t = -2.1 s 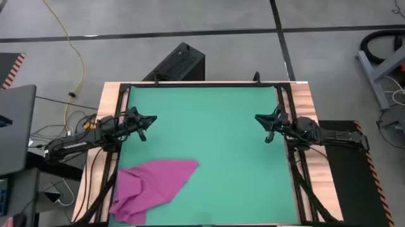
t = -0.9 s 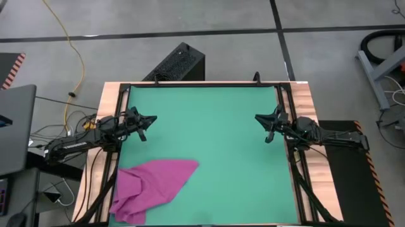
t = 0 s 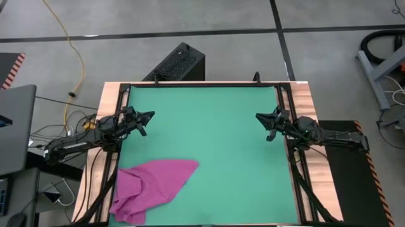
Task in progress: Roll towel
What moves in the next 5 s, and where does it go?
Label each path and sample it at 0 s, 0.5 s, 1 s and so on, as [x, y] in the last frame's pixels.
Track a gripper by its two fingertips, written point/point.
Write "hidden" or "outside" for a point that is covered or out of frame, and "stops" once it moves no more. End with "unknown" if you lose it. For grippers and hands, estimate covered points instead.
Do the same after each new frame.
magenta towel: [149, 187] [149, 187] [149, 187] [149, 187] [150, 187] [155, 183] [192, 151] [217, 126] [211, 123] [207, 120] [206, 120]
robot's left gripper: [154, 112]/[154, 112] [153, 121]/[152, 126] [180, 142]/[178, 149] [195, 155]/[191, 161] [194, 157]/[190, 162] [192, 154]/[192, 154] [209, 112]/[209, 112] [208, 92]/[208, 92] [205, 83]/[205, 83] [205, 85]/[205, 85] [203, 86]/[203, 86]
robot's right gripper: [255, 116]/[255, 114] [255, 116]/[255, 114] [254, 117]/[255, 115] [254, 118]/[255, 115] [254, 118]/[254, 116] [254, 117]/[255, 115] [255, 116]/[256, 114] [246, 127]/[247, 120] [240, 132]/[242, 126] [229, 128]/[233, 121] [228, 129]/[231, 122]

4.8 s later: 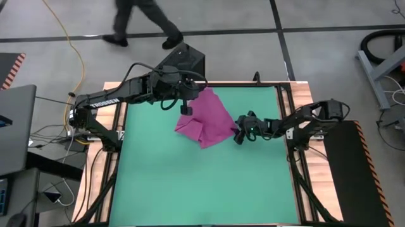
magenta towel: [206, 120] [205, 120] [202, 112] [207, 102] [210, 100] [212, 115] [201, 128] [200, 126] [201, 123] [200, 125] [200, 127]
robot's left gripper: [204, 86]/[204, 86] [203, 86]/[203, 86] [194, 74]/[194, 74] [172, 60]/[172, 60] [165, 74]/[165, 74] [167, 104]/[167, 104] [156, 99]/[156, 99] [158, 90]/[158, 90] [166, 90]/[166, 91] [166, 92]/[166, 92] [167, 101]/[167, 101]
robot's right gripper: [230, 128]/[234, 122] [228, 127]/[228, 127] [226, 109]/[226, 109] [248, 80]/[248, 80] [256, 78]/[256, 78] [245, 107]/[245, 107] [240, 96]/[240, 95] [242, 86]/[242, 86] [242, 92]/[242, 92] [238, 97]/[238, 97] [235, 110]/[235, 110]

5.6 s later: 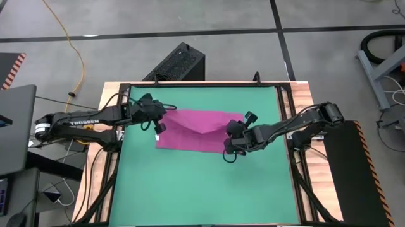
robot's left gripper: [167, 110]/[167, 110] [168, 118]/[168, 118] [167, 121]/[167, 122] [165, 128]/[165, 135] [169, 128]/[169, 135] [164, 122]/[165, 127] [161, 125]/[164, 130] [163, 130]/[165, 134] [166, 129]/[166, 130] [167, 137]/[167, 137] [163, 127]/[163, 128]
robot's right gripper: [232, 121]/[232, 121] [233, 125]/[233, 125] [232, 131]/[233, 130] [232, 137]/[234, 134] [232, 140]/[234, 134] stops

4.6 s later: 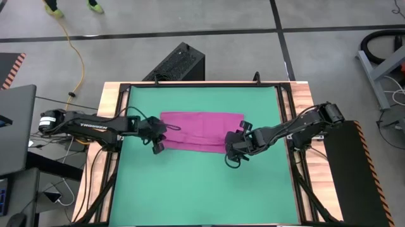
robot's left gripper: [167, 137]/[167, 137] [163, 129]/[164, 131] [162, 128]/[166, 134] [161, 129]/[165, 134] [165, 132]/[165, 132] [165, 139]/[165, 139] [161, 144]/[161, 144] [159, 146]/[159, 146] [158, 126]/[158, 126] [164, 111]/[166, 114] [165, 108]/[166, 111]
robot's right gripper: [230, 142]/[232, 136] [230, 142]/[232, 136] [229, 142]/[231, 137] [229, 142]/[231, 137] [229, 142]/[231, 137] [229, 142]/[231, 137] [229, 142]/[231, 137] [229, 142]/[231, 137] [229, 142]/[231, 137] [227, 136]/[228, 131] [227, 132]/[228, 127]

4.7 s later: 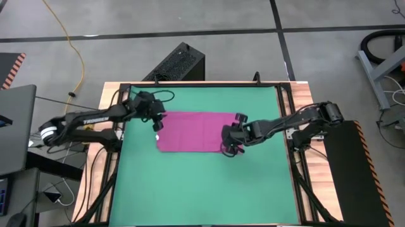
robot's left gripper: [166, 111]/[167, 114] [166, 108]/[167, 111] [164, 111]/[165, 114] [164, 111]/[164, 111] [165, 110]/[165, 111] [164, 107]/[164, 113] [163, 108]/[163, 113] [162, 111]/[162, 114] [162, 111]/[162, 111] [163, 104]/[163, 104] [163, 105]/[164, 107]

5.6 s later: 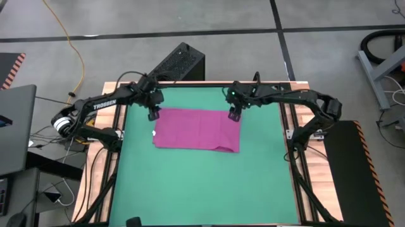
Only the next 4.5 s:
robot's left gripper: [161, 103]/[162, 107] [159, 102]/[159, 107] [160, 103]/[160, 108] [161, 106]/[161, 106] [161, 104]/[161, 104] [157, 101]/[157, 101] [159, 106]/[159, 106] [165, 109]/[165, 109] [165, 112]/[165, 112] [168, 113]/[168, 113]
robot's right gripper: [229, 110]/[233, 101] [227, 111]/[230, 102] [227, 113]/[230, 104] [226, 112]/[230, 104] [226, 112]/[230, 104] [223, 115]/[226, 106] [199, 114]/[200, 103] [177, 123]/[176, 112] [172, 118]/[171, 107] [171, 119]/[170, 108]

